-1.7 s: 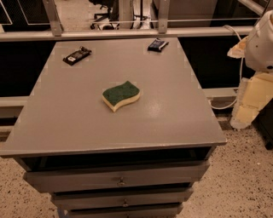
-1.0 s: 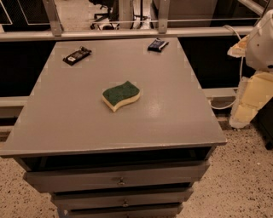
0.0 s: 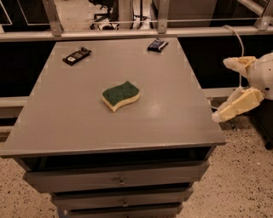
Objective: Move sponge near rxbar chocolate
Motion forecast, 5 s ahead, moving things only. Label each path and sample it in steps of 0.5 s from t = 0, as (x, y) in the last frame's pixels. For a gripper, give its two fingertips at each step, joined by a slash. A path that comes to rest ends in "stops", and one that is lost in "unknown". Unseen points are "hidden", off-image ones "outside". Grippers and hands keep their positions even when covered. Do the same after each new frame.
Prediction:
green and yellow sponge: (121, 96) (121, 96) (121, 96) (121, 96) (121, 96) (121, 96) (121, 96) (121, 96) (121, 96) (118, 95) (115, 84)
robot gripper: (214, 118)/(224, 61) (207, 113)/(218, 58) (186, 111)/(198, 58) (162, 109)/(174, 58) (147, 108)/(161, 61) (135, 109)/(151, 66) (131, 111)/(145, 69) (128, 111)/(140, 72) (123, 110)/(134, 75) (119, 102)/(125, 80) (116, 91)/(124, 70)

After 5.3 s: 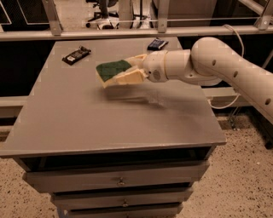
green and yellow sponge: (113, 73) (119, 65) (122, 63) (124, 58) (125, 52) (122, 50) (116, 50) (110, 52) (105, 53) (100, 53) (99, 53)
robot gripper: (115, 80)/(125, 60) (119, 72)/(131, 54) (120, 70)/(134, 53) (121, 64)/(135, 49) (121, 57)/(134, 44) (118, 55)/(132, 43) (113, 54)/(126, 43) (106, 54)/(119, 44) (101, 56)/(112, 46) (96, 56)/(107, 46) (93, 59)/(107, 45)

